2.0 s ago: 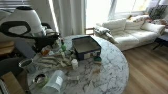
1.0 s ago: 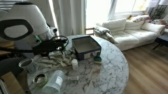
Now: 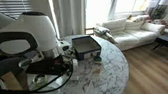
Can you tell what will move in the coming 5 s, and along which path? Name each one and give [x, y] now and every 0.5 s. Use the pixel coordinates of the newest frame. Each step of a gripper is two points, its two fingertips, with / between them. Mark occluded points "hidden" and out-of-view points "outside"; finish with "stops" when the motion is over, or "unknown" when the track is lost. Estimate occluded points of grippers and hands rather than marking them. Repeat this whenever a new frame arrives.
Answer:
clear plastic tub with white label: [54, 82] [54, 82] [54, 82] [54, 82] [55, 80] [55, 77] [55, 70] [54, 57] [51, 47] [48, 40] [45, 36]
gripper: [68, 75]/[55, 74] [60, 92]/[48, 84] outside/[45, 82] [51, 89]/[48, 76] [51, 83]/[50, 73] [53, 76]/[52, 74] [52, 66]/[52, 66] [49, 55]/[49, 55] [45, 42]/[45, 42] [44, 39]/[44, 39] [42, 35]/[41, 35]

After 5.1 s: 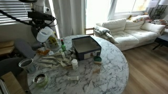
clear plastic tub with white label: [44, 34] [41, 34] [48, 34] [51, 34] [52, 36] [51, 37] [52, 39] [52, 42] [53, 44] stops
gripper: [40, 32]/[39, 32] [37, 32]/[37, 32] [44, 32]/[44, 32] [49, 32]/[48, 33] [49, 34]/[49, 35] [49, 36]/[48, 36] [48, 36]/[48, 36] [50, 35]/[47, 38] [49, 36]/[41, 39] [42, 41]/[31, 43] [40, 46]/[28, 47]

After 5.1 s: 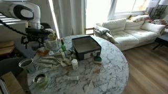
clear plastic tub with blue label: [28, 66] [28, 66] [28, 66] [27, 66] [23, 67] [24, 62] [28, 51] [36, 40] [39, 37] [43, 36] [49, 35]
gripper: [39, 48]/[27, 49] [36, 55]/[23, 55] [34, 59]/[21, 59] [32, 61]/[22, 62] [29, 62]/[28, 62] [31, 59]/[30, 59] [35, 48]/[34, 48] [41, 35]/[41, 35] [42, 35]/[41, 35] [47, 34]/[47, 33] [52, 33]/[51, 33]

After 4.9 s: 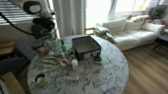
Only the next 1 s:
clear plastic tub with blue label: [48, 34] [51, 38] [52, 43]
gripper: [51, 32]/[51, 32] [52, 34]/[52, 34] [54, 35]/[51, 35]

